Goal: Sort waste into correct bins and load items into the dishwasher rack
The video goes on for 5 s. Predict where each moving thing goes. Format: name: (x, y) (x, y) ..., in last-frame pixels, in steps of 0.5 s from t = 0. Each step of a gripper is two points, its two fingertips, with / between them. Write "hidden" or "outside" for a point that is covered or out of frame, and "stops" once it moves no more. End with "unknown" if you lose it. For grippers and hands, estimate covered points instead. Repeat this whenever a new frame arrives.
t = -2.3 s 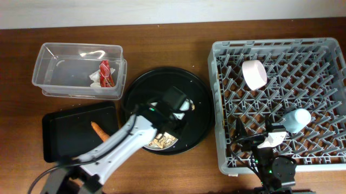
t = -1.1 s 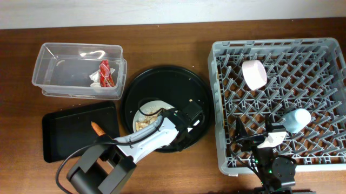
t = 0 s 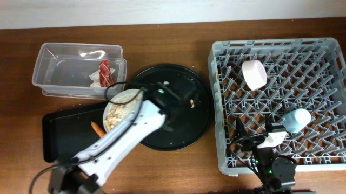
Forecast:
grey plate: (126, 113) (114, 119) (104, 122) (94, 119) (85, 120) (93, 112) (120, 101) (170, 88) (219, 75) (230, 76) (230, 77)
rice and food scraps: (120, 114) (106, 123) (95, 129) (85, 134) (85, 133) (85, 133) (85, 132) (85, 130) (85, 128) (85, 128) hidden
robot's left gripper: (155, 122)/(155, 122) (132, 129)/(132, 129) (118, 124)/(118, 124) (99, 112)/(99, 112) (83, 116)/(83, 116) (78, 114)/(78, 114) (116, 85)/(116, 85) (221, 69)/(221, 69) (235, 74)/(235, 74) (205, 72)/(220, 72) (145, 78)/(172, 86)

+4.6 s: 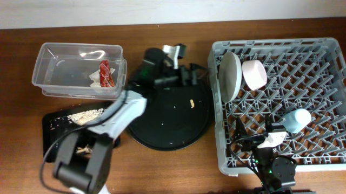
robot's left gripper: (192, 73)/(208, 72) (133, 83)/(162, 91) (79, 106)/(116, 105) (80, 122)/(110, 117) (87, 126)/(115, 122) stops

